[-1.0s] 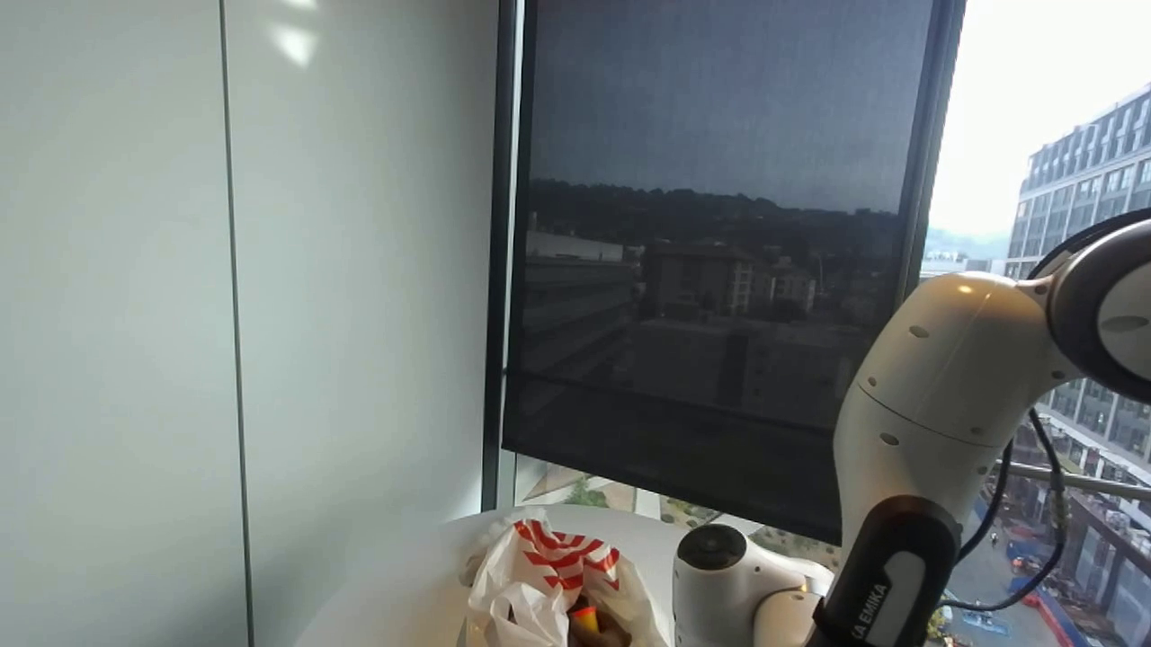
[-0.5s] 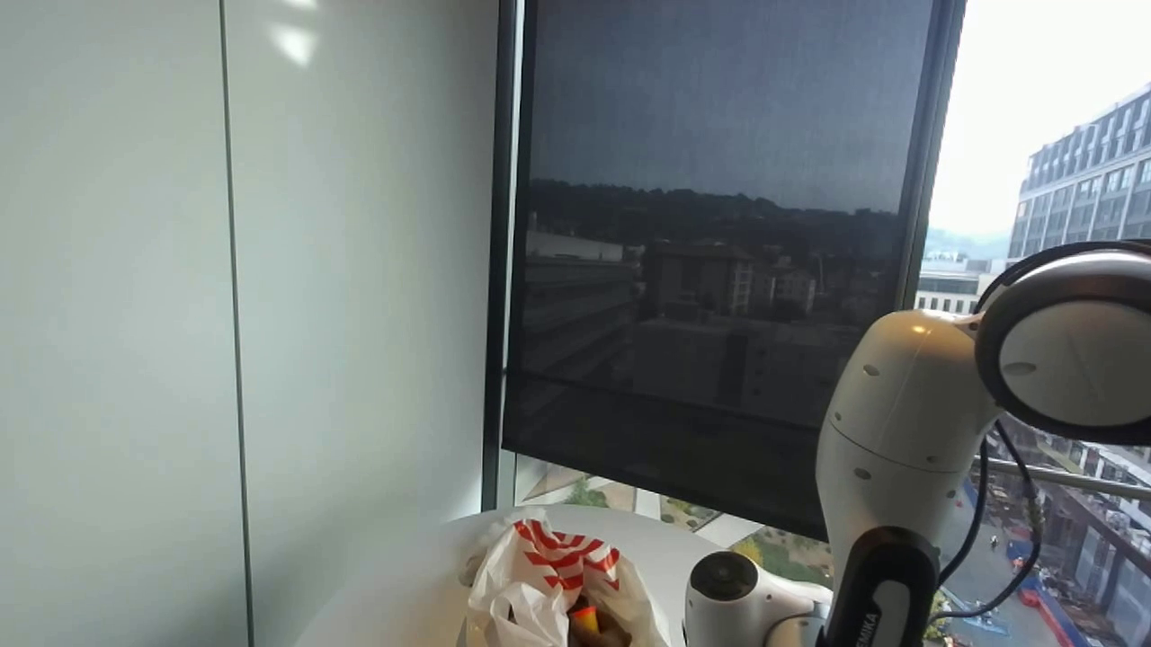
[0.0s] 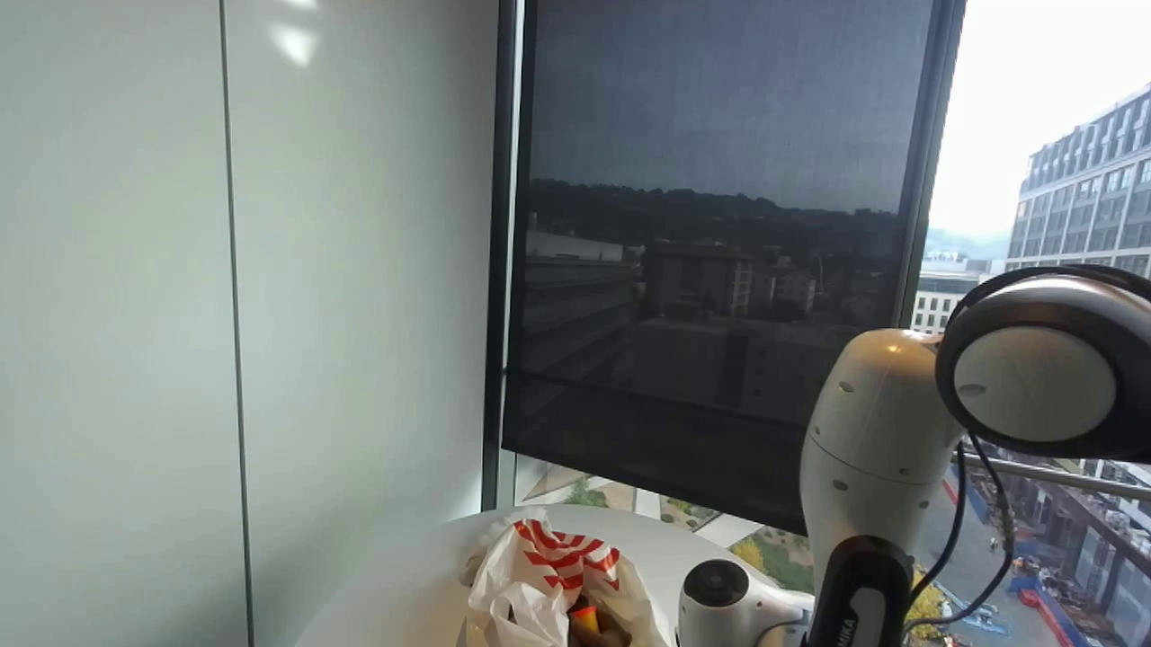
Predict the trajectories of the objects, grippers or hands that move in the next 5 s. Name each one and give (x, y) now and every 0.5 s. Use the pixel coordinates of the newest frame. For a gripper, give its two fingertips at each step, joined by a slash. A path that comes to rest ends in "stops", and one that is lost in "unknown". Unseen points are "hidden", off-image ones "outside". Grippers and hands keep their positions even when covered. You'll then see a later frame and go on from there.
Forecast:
gripper: outside outside outside outside outside (599, 618)/outside outside outside outside outside outside

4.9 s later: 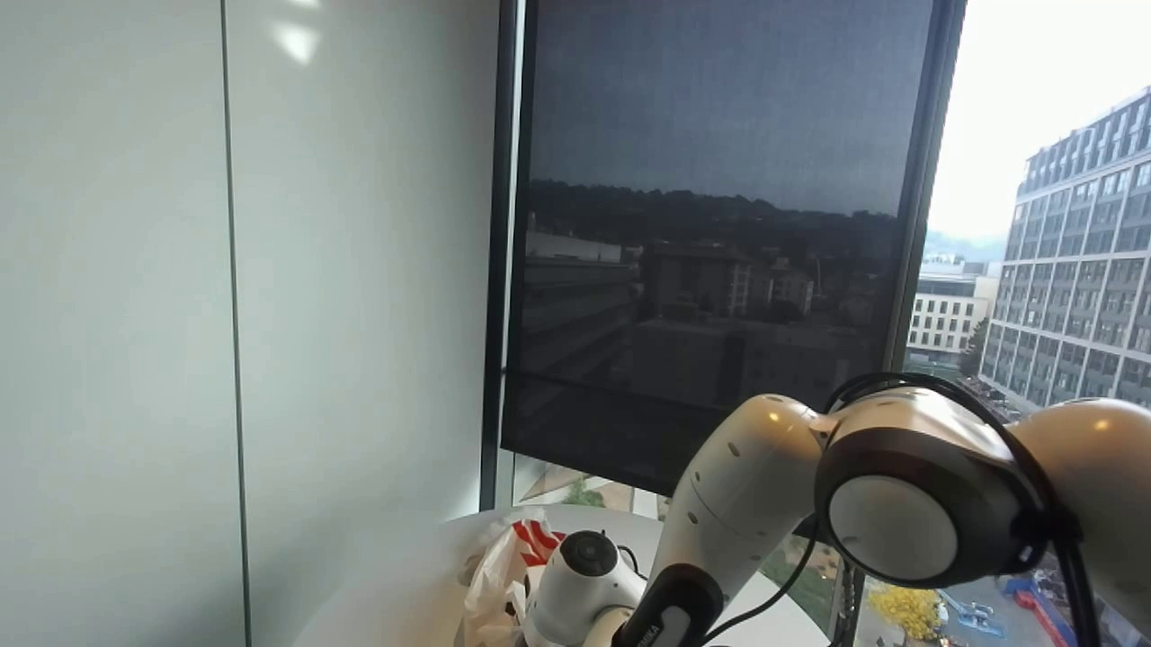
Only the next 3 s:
white plastic bag with red print: (558, 598) (558, 598) (561, 595) (538, 601) (528, 601) (522, 601) (518, 602)
gripper: outside outside outside (512, 605)/(512, 605) (520, 579)/(519, 579) (542, 643)/(541, 643) (576, 645)/outside

